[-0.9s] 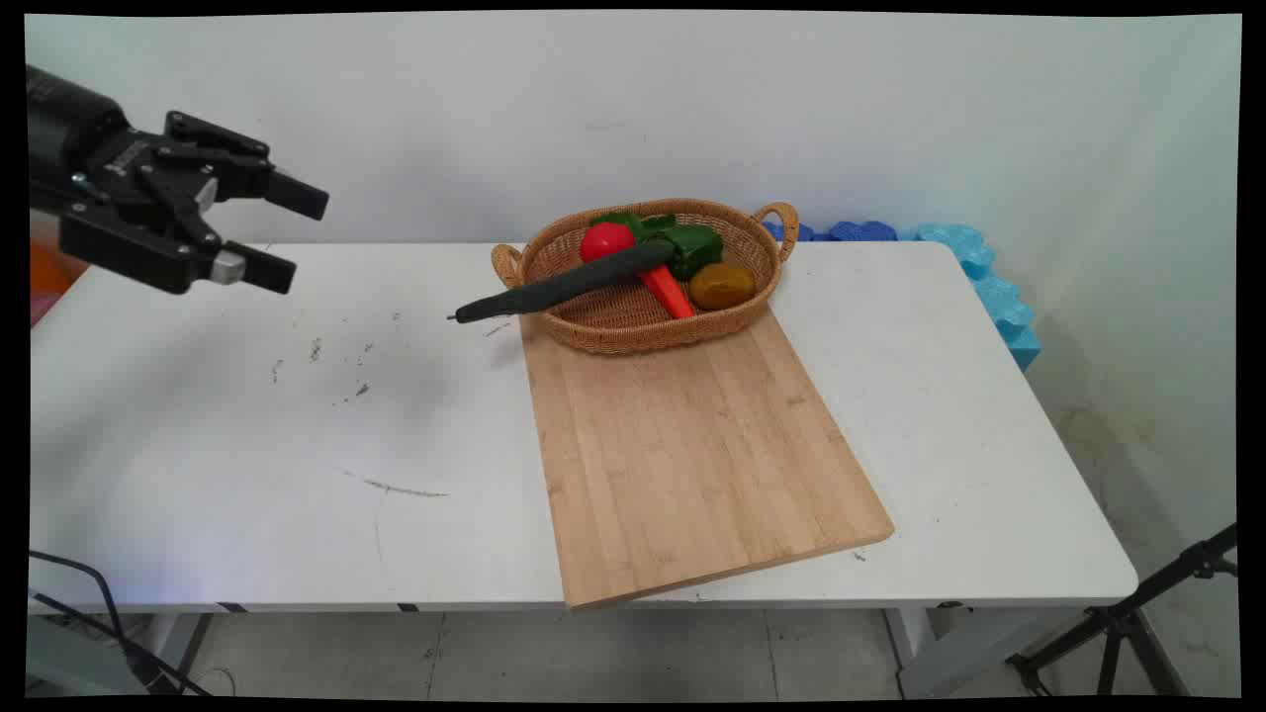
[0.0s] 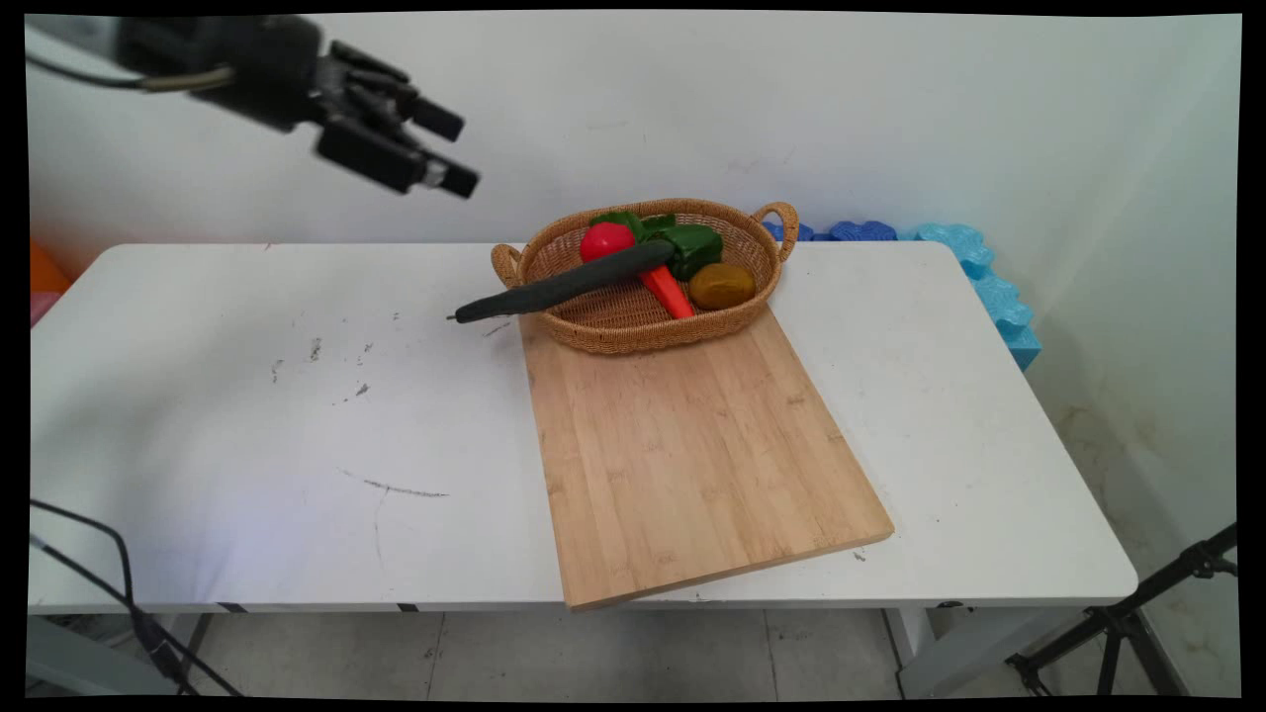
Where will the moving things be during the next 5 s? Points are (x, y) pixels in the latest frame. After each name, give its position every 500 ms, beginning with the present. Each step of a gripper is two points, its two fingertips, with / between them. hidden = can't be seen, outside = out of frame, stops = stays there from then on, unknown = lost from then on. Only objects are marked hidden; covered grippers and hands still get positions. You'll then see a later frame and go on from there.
long dark green cucumber: (568, 283) (568, 283) (568, 283) (568, 283) (568, 283) (565, 283) (569, 273) (568, 257) (580, 285) (594, 324) (609, 360)
robot gripper: (475, 186)/(461, 131) (550, 185)/(522, 139) (578, 225)/(558, 195) (598, 262)/(583, 236) (610, 285)/(595, 255) (607, 281)/(597, 262) (609, 265)/(601, 249) (606, 253)/(600, 236) (615, 289)/(609, 268) (628, 337)/(621, 312) (641, 380)/(633, 352)

